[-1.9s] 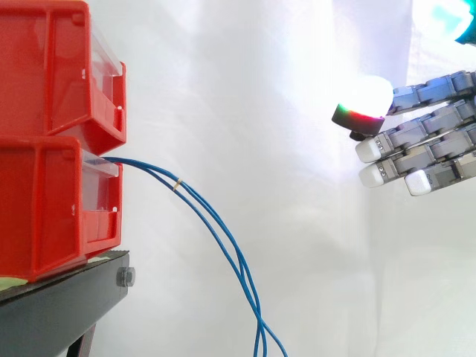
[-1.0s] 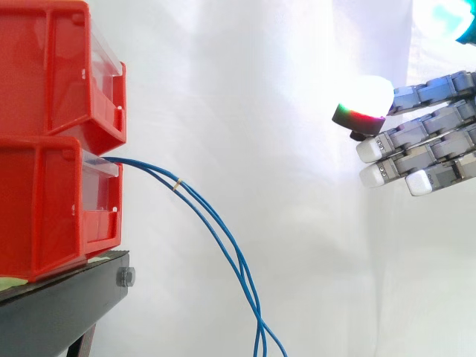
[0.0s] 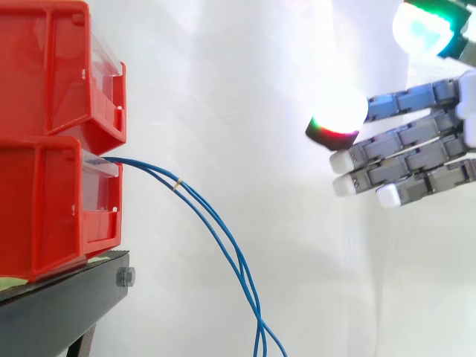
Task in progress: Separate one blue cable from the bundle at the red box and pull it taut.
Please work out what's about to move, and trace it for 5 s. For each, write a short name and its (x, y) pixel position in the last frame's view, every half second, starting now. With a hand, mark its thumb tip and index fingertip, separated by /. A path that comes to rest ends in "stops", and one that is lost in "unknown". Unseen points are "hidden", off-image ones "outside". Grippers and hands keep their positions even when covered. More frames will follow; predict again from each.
blue cable: (217, 237) (217, 237) (217, 237) (217, 237) (217, 237) (217, 237) (217, 237) (217, 237) (217, 237) (217, 237) (230, 229)
five-fingered robot hand: (404, 36)/(327, 106) (377, 65)/(302, 130) (351, 105)/(273, 170) (321, 136)/(249, 198) (291, 168)/(224, 226) (281, 182)/(213, 239) (277, 190)/(206, 248) (267, 212)/(196, 270) (257, 217)/(186, 272) (244, 187)/(173, 241) (240, 162)/(170, 219)

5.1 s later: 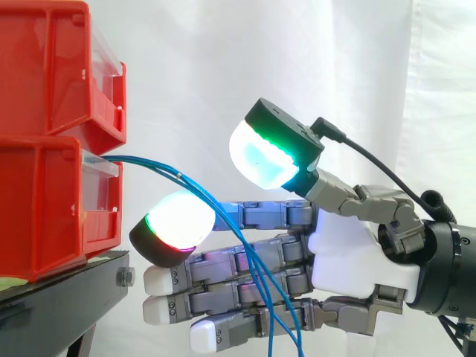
blue cable: (233, 227) (243, 224) (251, 222) (255, 220) (261, 218) (263, 217) (265, 216) (268, 214) stops
tied blue cable bundle: (231, 222) (245, 214) (262, 204) (260, 202) (259, 200) (260, 198) (261, 197) (265, 193) (260, 193) (264, 192) (270, 190)
five-fingered robot hand: (239, 158)/(170, 215) (231, 161)/(179, 203) (232, 147)/(185, 189) (226, 150)/(185, 185) (219, 154)/(185, 180) (221, 152)/(187, 179) (223, 151)/(190, 178) (226, 146)/(196, 175) (230, 149)/(201, 175) (230, 150)/(205, 176) (223, 149)/(206, 177)

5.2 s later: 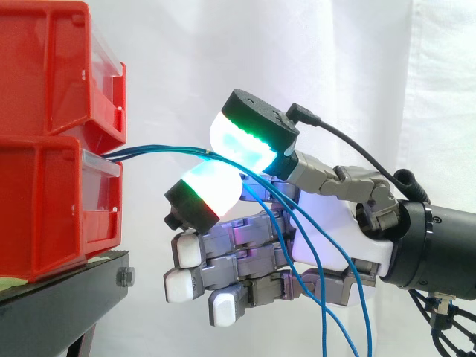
blue cable: (270, 213) (277, 208) (277, 208) (285, 207) (277, 209) (265, 212) (258, 207) (253, 194) (252, 191) (252, 198) (246, 216)
tied blue cable bundle: (272, 190) (245, 202) (243, 209) (219, 226) (210, 231) (207, 233) (208, 230) (198, 235) (189, 241) (189, 241) (194, 240)
five-fingered robot hand: (220, 148)/(206, 177) (232, 163)/(206, 177) (245, 156)/(201, 176) (237, 177)/(205, 177) (227, 175)/(200, 180) (218, 165)/(192, 184) (218, 155)/(192, 176) (221, 146)/(195, 164) (223, 146)/(197, 164) (224, 152)/(199, 170) (225, 179)/(199, 196)

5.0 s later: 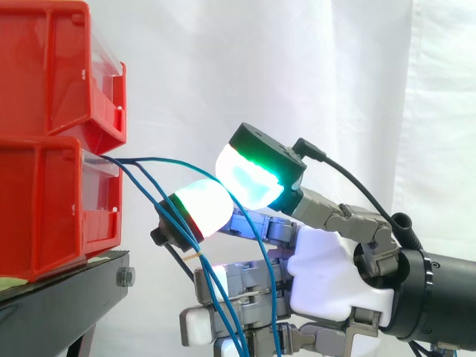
blue cable: (246, 216) (247, 218) (246, 229) (246, 241) (246, 247) (247, 250) (266, 236) (266, 237) (265, 241) stops
tied blue cable bundle: (194, 240) (194, 241) (189, 243) (184, 245) (183, 246) (184, 247) (187, 249) (185, 250) stops
five-fingered robot hand: (225, 179)/(199, 196) (225, 183)/(201, 199) (225, 197)/(201, 214) (225, 211)/(201, 229) (226, 220)/(202, 238) (227, 225)/(204, 244) (246, 213)/(224, 237) (246, 214)/(223, 238) (248, 221)/(225, 245) stops

